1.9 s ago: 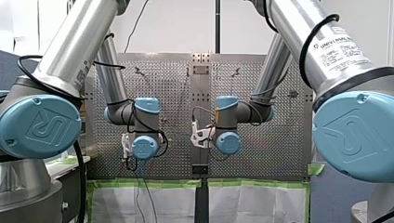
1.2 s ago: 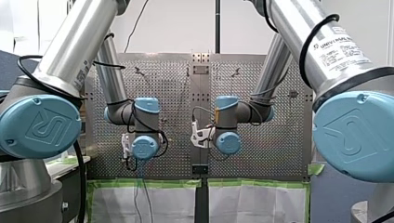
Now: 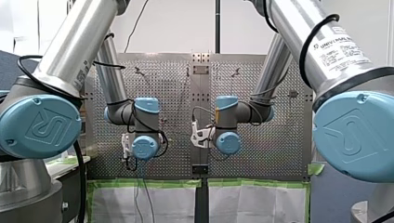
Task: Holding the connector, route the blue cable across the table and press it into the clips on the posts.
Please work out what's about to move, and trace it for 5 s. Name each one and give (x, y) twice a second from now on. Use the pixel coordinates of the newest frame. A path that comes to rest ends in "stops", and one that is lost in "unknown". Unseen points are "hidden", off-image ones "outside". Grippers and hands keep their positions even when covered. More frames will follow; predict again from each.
thin blue cable: (148, 164) (148, 164) (148, 164) (148, 164) (148, 164) (148, 166) (148, 166) (148, 169) (145, 167) (142, 164) (141, 157)
robot's left gripper: (160, 135) (160, 135) (160, 135) (160, 135) (160, 135) (159, 138) (159, 139) (159, 139) (158, 140) (144, 142) (143, 124)
robot's right gripper: (210, 133) (210, 133) (210, 133) (210, 133) (210, 133) (210, 133) (210, 133) (205, 145) (209, 166) (201, 146) (191, 120)

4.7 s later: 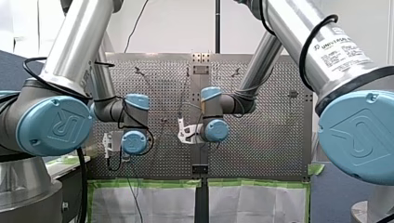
thin blue cable: (141, 163) (140, 153) (137, 147) (132, 142) (130, 137) (125, 133) (124, 134) (124, 135) (125, 137) stops
robot's left gripper: (141, 136) (143, 116) (138, 100) (133, 84) (131, 70) (124, 63) (128, 69) (129, 71) (127, 70) (129, 73) (126, 79)
robot's right gripper: (196, 136) (190, 111) (191, 90) (186, 85) (180, 77) (173, 73) (173, 74) (173, 75) (173, 74) (174, 75) (177, 75)

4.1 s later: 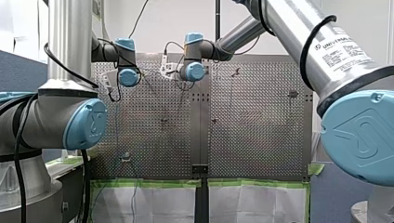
robot's left gripper: (128, 71) (129, 75) (126, 79) (125, 77) (127, 80) (131, 75) (139, 60) (145, 62) (147, 65) stops

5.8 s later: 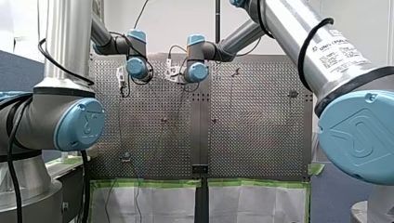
thin blue cable: (129, 139) (130, 144) (132, 148) (133, 150) (132, 150) (131, 149) (130, 145) (128, 142) stops
robot's left gripper: (148, 74) (148, 83) (147, 103) (147, 118) (150, 119) (149, 119) (150, 120) (150, 117) (150, 119) stops
robot's right gripper: (178, 80) (180, 94) (183, 104) (184, 119) (187, 119) (189, 123) (195, 123) (197, 118) stops

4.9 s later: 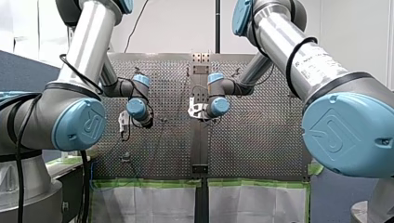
thin blue cable: (126, 140) (126, 139) (126, 136) (127, 134) (129, 132) stops
robot's left gripper: (150, 122) (152, 116) (159, 115) (174, 114) (179, 112) (179, 117) (179, 116) (178, 117) (177, 121) (178, 121) (176, 117)
robot's right gripper: (201, 117) (200, 118) (202, 119) (202, 118) (205, 117) (206, 117) (205, 117) (206, 117) (206, 117) (206, 117) (206, 110)

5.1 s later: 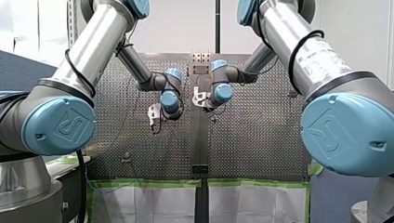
thin blue cable: (131, 130) (132, 127) (133, 124) (135, 120) (136, 118) (136, 119) (136, 119) (138, 119) (141, 119) (144, 119) (145, 120)
robot's left gripper: (176, 114) (176, 104) (178, 93) (180, 76) (182, 68) (179, 71) (175, 70) (178, 74) (177, 75) (178, 79) (180, 76)
robot's right gripper: (206, 108) (207, 104) (210, 92) (213, 75) (211, 63) (211, 67) (210, 68) (216, 70) (221, 71) (225, 71) (226, 71)

